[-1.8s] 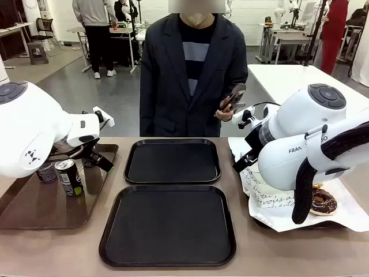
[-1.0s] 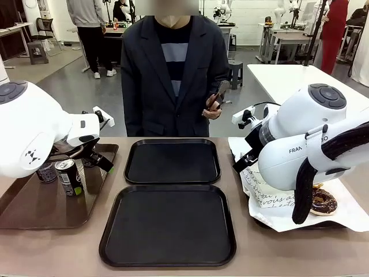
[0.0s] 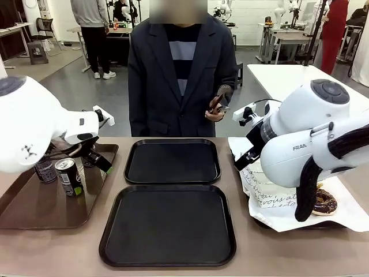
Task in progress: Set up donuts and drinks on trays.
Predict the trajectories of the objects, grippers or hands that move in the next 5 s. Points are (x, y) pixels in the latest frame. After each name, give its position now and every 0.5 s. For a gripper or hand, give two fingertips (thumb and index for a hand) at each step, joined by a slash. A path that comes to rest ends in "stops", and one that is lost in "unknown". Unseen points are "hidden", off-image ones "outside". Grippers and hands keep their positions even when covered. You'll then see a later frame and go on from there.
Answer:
yellow sprinkled donut: hidden (287, 158) (287, 158) (287, 158) (287, 158) (287, 158) (287, 158) (287, 158) (287, 158) (287, 157) (285, 148)
hand on the right: (211, 104)/(206, 113) (212, 104)/(206, 112) (211, 105)/(205, 113) (211, 106)/(204, 115) (212, 107)/(204, 116) (212, 108)/(205, 117) (212, 109)/(204, 117) (223, 108)/(221, 119) (269, 113)/(277, 117) (286, 121)/(295, 123) (283, 120)/(292, 121)
robot's left gripper: (109, 170)/(91, 157) (69, 182)/(54, 165) (51, 191)/(37, 173) (43, 166)/(35, 164) outside/(3, 141) outside outside outside outside outside outside
robot's right gripper: (256, 154)/(237, 167) (289, 155)/(268, 171) (311, 170)/(291, 188) (326, 174)/(310, 177) outside outside outside outside stops

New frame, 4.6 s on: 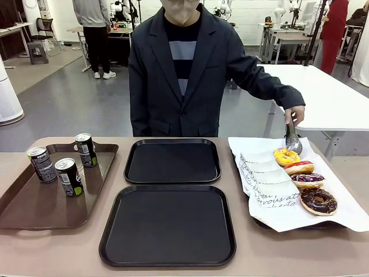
yellow sprinkled donut: (287, 157) (284, 145) (282, 133) (277, 121) (251, 111) (183, 114) (170, 122) (187, 145) (197, 162) stops
white paper box with script: (258, 164) (258, 164) (258, 164) (253, 159) (223, 137) (178, 130) (171, 129) (189, 152) (198, 167) stops
hand on the left: outside outside outside (241, 150)/(238, 155) (211, 130)/(212, 140) (167, 119)/(167, 128) (158, 119)/(158, 128) (175, 143)/(177, 151) (183, 156)/(182, 166) outside outside
hand on the right: (288, 122)/(296, 124) (282, 119)/(291, 121) (277, 116)/(286, 117) (269, 111)/(280, 113) (251, 103)/(262, 108) (214, 108)/(218, 113) (208, 106)/(210, 113) (217, 106)/(216, 116) (221, 104)/(220, 116) (212, 106)/(207, 117) (204, 104)/(200, 115)
robot's left gripper: outside (9, 117)/outside (55, 145)/(22, 148) (74, 148)/(42, 150) (72, 149)/(39, 151) (78, 149)/(47, 151) (82, 160)/(51, 161) (80, 165)/(50, 165) (82, 171)/(53, 171) (82, 175)/(55, 175) (80, 176)/(62, 176)

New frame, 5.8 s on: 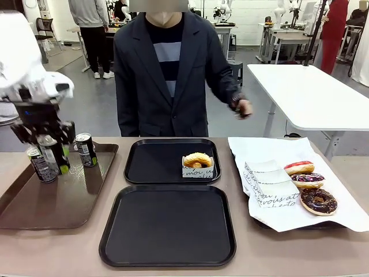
black soda can with green label: (54, 155) (38, 140) (46, 142) (85, 141) (127, 143) (73, 163) (62, 168) (63, 169) (64, 174) (64, 191) (49, 205)
red glazed donut: (299, 168) (299, 168) (299, 166) (295, 146) (284, 115) (268, 102) (207, 103) (166, 112) (170, 134) (185, 181) (197, 218)
white paper box with script: (264, 174) (264, 174) (264, 174) (264, 174) (257, 166) (220, 126) (159, 129) (165, 126) (171, 143) (188, 191) (200, 227)
hand on the left: outside outside outside (200, 131)/(197, 136) (246, 153)/(240, 157) (206, 118)/(207, 132) (149, 119)/(147, 129) (153, 115)/(154, 124) (158, 130)/(159, 141) (173, 174)/(172, 190) (183, 207)/(180, 227)
hand on the right: (238, 107)/(242, 115) (290, 127)/(302, 130) (303, 138)/(316, 140) (296, 126)/(307, 129) (281, 107)/(290, 112) (273, 100)/(277, 110) (238, 101)/(239, 110) (208, 103)/(210, 109) (210, 102)/(211, 108) (220, 99)/(221, 109) (228, 96)/(228, 109)
robot's left gripper: (64, 153)/(44, 152) (50, 140)/(27, 140) (51, 140)/(29, 140) (107, 141)/(88, 138) (146, 140)/(130, 137) (88, 162)/(71, 158) (72, 168)/(55, 164) (73, 169)/(55, 164) (94, 160)/(78, 156) (130, 162)/(115, 159) (37, 212)/(27, 200)

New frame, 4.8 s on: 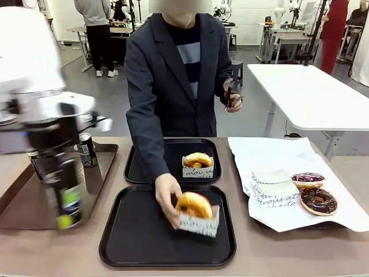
black soda can with green label: (63, 200) (27, 213) (47, 203) (116, 156) (140, 148) (143, 156) (148, 156) (150, 157) (150, 159) stops
red glazed donut: (194, 208) (202, 231) stops
dark donut with pink and white sprinkles: (307, 181) (307, 181) (307, 181) (307, 181) (307, 181) (307, 181) (307, 181) (305, 169) (300, 150) (292, 130) (267, 111)
white paper box with script: (197, 220) (205, 237) stops
hand on the left: (182, 200)/(179, 220) (186, 218)/(180, 238) (152, 140)/(150, 147) outside outside outside outside outside outside outside (184, 112)/(186, 119)
hand on the right: (227, 97)/(227, 109) (231, 96)/(230, 110) (223, 105)/(221, 115) (209, 105)/(204, 115) (207, 103)/(202, 113) (229, 109)/(230, 118) (279, 128)/(288, 133) (299, 134)/(311, 136) (293, 129)/(304, 131) (282, 122)/(292, 126) (253, 113)/(254, 123)
robot's left gripper: (74, 200)/(63, 191) (34, 215)/(24, 203) (48, 209)/(38, 198) (134, 153)/(119, 148) (148, 149)/(134, 145) (149, 155)/(135, 151) (158, 156)/(144, 152) (157, 158)/(143, 154) (159, 158)/(142, 154) (157, 150)/(135, 144) (151, 150)/(127, 144)

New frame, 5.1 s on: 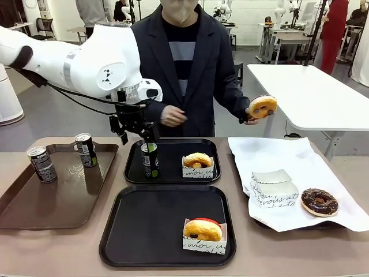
black soda can with white print: (42, 165) (42, 165) (42, 165) (42, 165) (42, 165) (42, 165) (42, 165) (42, 165) (42, 165) (42, 164) (33, 162)
dark donut with pink and white sprinkles: (262, 107) (262, 100) (258, 97) (230, 100) (190, 114) (180, 127) (189, 136) (196, 143) stops
white paper box with script: (271, 183) (271, 183) (253, 153) (198, 132) (171, 131) (179, 134) (189, 141) (196, 148) stops
hand on the left: (184, 112)/(186, 119) (253, 168)/(242, 167) (238, 144)/(235, 153) (187, 122)/(185, 134) (162, 120)/(160, 128) (168, 125)/(168, 132) (172, 129)/(171, 136) (167, 130)/(164, 137) (149, 131)/(143, 137) (156, 118)/(154, 128) (187, 96)/(186, 103)
hand on the right: (247, 111)/(247, 122) (250, 106)/(249, 118) (248, 108)/(247, 117) (236, 109)/(236, 118) (218, 111)/(218, 118) (214, 106)/(219, 118) (221, 103)/(224, 117) (223, 105)/(222, 118) (214, 106)/(212, 120) (218, 105)/(216, 119) (230, 105)/(227, 118)
robot's left gripper: (149, 150)/(126, 144) (90, 141)/(64, 134) (41, 132)/(11, 131) (40, 130)/(9, 129) (41, 136)/(10, 136) (47, 153)/(17, 152) (51, 154)/(22, 154) (54, 157)/(26, 158) (45, 160)/(40, 160) (43, 160)/(41, 160) (40, 155)/(22, 156)

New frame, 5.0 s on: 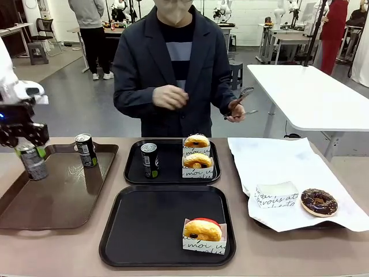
black soda can with white print: (33, 162) (5, 148) (6, 148) (40, 146) (107, 151) (135, 162) (143, 170) (148, 177) (125, 204) (89, 220) (58, 229)
chocolate sprinkled donut: (319, 203) (319, 203) (319, 203) (321, 205) (322, 205) (274, 156) (203, 108) (195, 123) (200, 183) (201, 197) (201, 197)
white paper box with script: (277, 195) (277, 195) (262, 171) (216, 130) (174, 117) (179, 120) (187, 127) (194, 133) (201, 188) (202, 201) (202, 201)
hand on the left: (187, 96)/(186, 103) (257, 169)/(253, 178) (250, 170)/(248, 181) (201, 124)/(202, 134) (159, 108)/(161, 117) (164, 111)/(167, 120) (173, 117)/(176, 127) (179, 123)/(181, 134) (188, 173)/(185, 188) (172, 154)/(168, 164) (155, 122)/(150, 128)
hand on the right: (230, 105)/(227, 118) (241, 105)/(238, 117) (256, 118)/(259, 126) (277, 146)/(290, 148) (284, 159)/(300, 163) (264, 136)/(274, 142) (238, 104)/(240, 113) (241, 99)/(242, 110) (250, 98)/(250, 109) (244, 102)/(243, 113) (236, 106)/(234, 117)
robot's left gripper: (40, 155)/(22, 156) (5, 135)/outside (6, 136)/outside (50, 134)/(31, 132) (117, 147)/(102, 142) (149, 161)/(135, 154) (151, 164)/(137, 157) (155, 171)/(141, 163) (150, 202)/(137, 191) (65, 232)/(54, 218) (76, 222)/(64, 210)

